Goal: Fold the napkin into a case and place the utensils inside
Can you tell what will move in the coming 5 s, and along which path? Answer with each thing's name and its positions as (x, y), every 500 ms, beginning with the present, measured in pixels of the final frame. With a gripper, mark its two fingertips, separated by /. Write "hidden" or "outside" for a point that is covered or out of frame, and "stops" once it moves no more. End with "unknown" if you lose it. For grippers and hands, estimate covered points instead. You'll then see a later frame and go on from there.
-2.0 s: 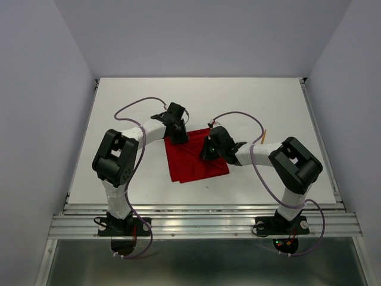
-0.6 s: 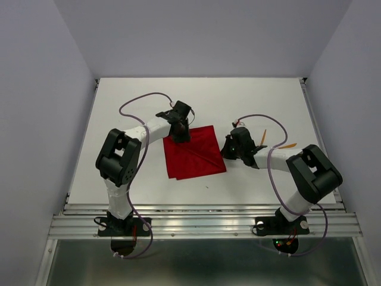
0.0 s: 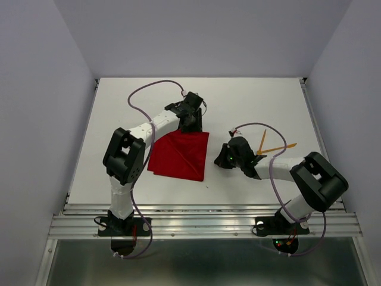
red napkin: (180, 154) (180, 154) (180, 154) (179, 153) (178, 153) (176, 152) (177, 152) (183, 144) (194, 129) (209, 116) (212, 115)
robot's left gripper: (191, 132)/(200, 131) (201, 139)/(213, 141) (201, 141)/(208, 142) (206, 141)/(206, 141) (203, 139)/(203, 139) (200, 134)/(200, 134) (201, 134)/(201, 134) (201, 134)/(201, 134) (199, 118)/(199, 118) (204, 88)/(204, 88) (207, 89)/(207, 89)
robot's right gripper: (215, 161)/(216, 161) (235, 161)/(238, 162) (235, 162)/(238, 163) (235, 162)/(238, 163) (232, 164)/(235, 165) (206, 161)/(213, 163) (198, 164)/(203, 165) (198, 166)/(198, 166) (205, 148)/(205, 148) (218, 116)/(218, 116) (219, 117)/(219, 117)

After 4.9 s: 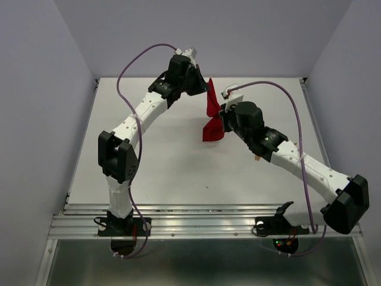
red napkin: (214, 116) (204, 113) (206, 116) (208, 115) (204, 112) (196, 110) (210, 105) (231, 107) (231, 122) (215, 134) (205, 125)
robot's left gripper: (208, 87)/(208, 87) (200, 87)/(200, 87) (197, 91)/(197, 91) (197, 87)/(197, 87) (194, 81)/(194, 81) (184, 81)/(184, 81) (199, 79)/(199, 79) (225, 77)/(225, 77) (208, 108)/(208, 108) (192, 116)/(192, 116) (185, 92)/(185, 92)
robot's right gripper: (220, 114)/(220, 114) (213, 123)/(213, 123) (215, 125)/(215, 125) (218, 121)/(218, 121) (213, 117)/(213, 117) (205, 118)/(205, 118) (225, 105)/(225, 105) (246, 104)/(246, 104) (231, 128)/(231, 128) (211, 143)/(211, 143) (195, 131)/(195, 131)

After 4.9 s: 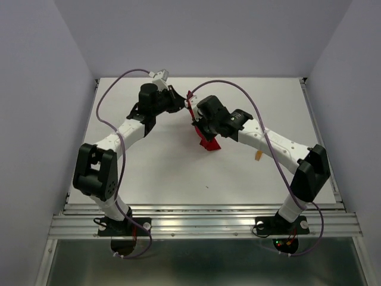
red napkin: (205, 126) (205, 120) (205, 114) (241, 107) (216, 136) (209, 142) (209, 142) (209, 142) (209, 144) (208, 148) (208, 148)
robot's left gripper: (188, 101)/(188, 101) (171, 85)/(171, 85) (202, 82)/(202, 82) (227, 82)/(227, 82) (182, 120)/(192, 117) (163, 119)/(177, 112) (187, 133)/(193, 131) (185, 146)/(191, 144) (184, 145)/(191, 143) (177, 143)/(185, 141) (176, 139)/(184, 137)
robot's right gripper: (202, 135)/(202, 135) (180, 127)/(180, 127) (220, 112)/(220, 112) (243, 108)/(243, 108) (204, 145)/(212, 136) (202, 145)/(213, 136) (233, 143)/(242, 143) (232, 144)/(241, 145) (231, 147)/(231, 147) (223, 158)/(231, 161) (233, 147)/(238, 148)

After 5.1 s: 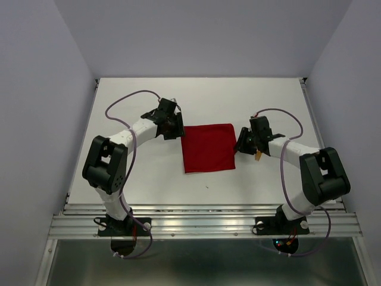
robot's left gripper: (177, 137)/(185, 136) (183, 139)/(191, 138) (185, 139)/(194, 138) (185, 139)/(194, 138) (182, 140)/(191, 139) (175, 140)/(175, 140) (178, 135)/(180, 134) (179, 133)/(183, 131) (180, 131)/(183, 130) stops
robot's right gripper: (233, 148)/(238, 150) (232, 151)/(232, 151) (232, 150)/(240, 153) (227, 164)/(233, 167) (227, 168)/(227, 168) (228, 167)/(228, 167) (227, 166)/(227, 166) (227, 166)/(227, 166) (227, 166)/(227, 166) (227, 166)/(227, 166) (231, 158)/(231, 158)

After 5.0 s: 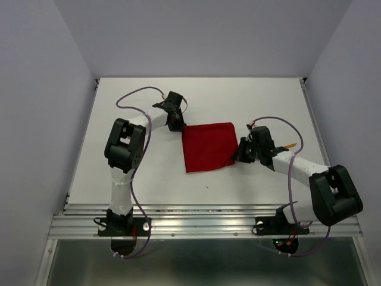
robot's right gripper: (231, 158)/(231, 158) (233, 159)/(233, 159) (229, 156)/(237, 157) (217, 140)/(223, 140) (190, 132)/(196, 132) (188, 132)/(192, 131) (188, 131)/(188, 131) (186, 130)/(192, 130) (189, 131)/(189, 131) (189, 131)/(189, 131) (185, 131)/(185, 131)

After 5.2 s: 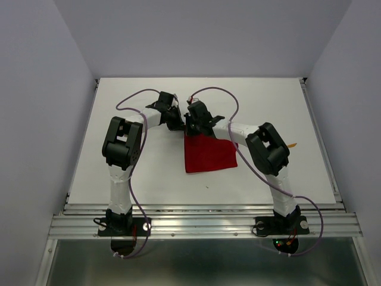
robot's left gripper: (186, 129)/(186, 129) (181, 131)/(183, 130) (175, 125)/(176, 125) (187, 152)/(187, 152) (190, 156)/(190, 156) (190, 153)/(190, 153) (192, 151)/(192, 151) (190, 148)/(190, 148) (190, 143)/(190, 143) (213, 131)/(213, 131) (217, 132)/(217, 132)
robot's right gripper: (184, 133)/(184, 133) (184, 134)/(189, 133) (218, 123)/(218, 123) (227, 130)/(227, 130) (231, 128)/(231, 128) (236, 147)/(243, 148) (237, 154)/(238, 154) (234, 158)/(234, 158) (229, 163)/(237, 165) (229, 135)/(237, 137) (226, 131)/(233, 133)

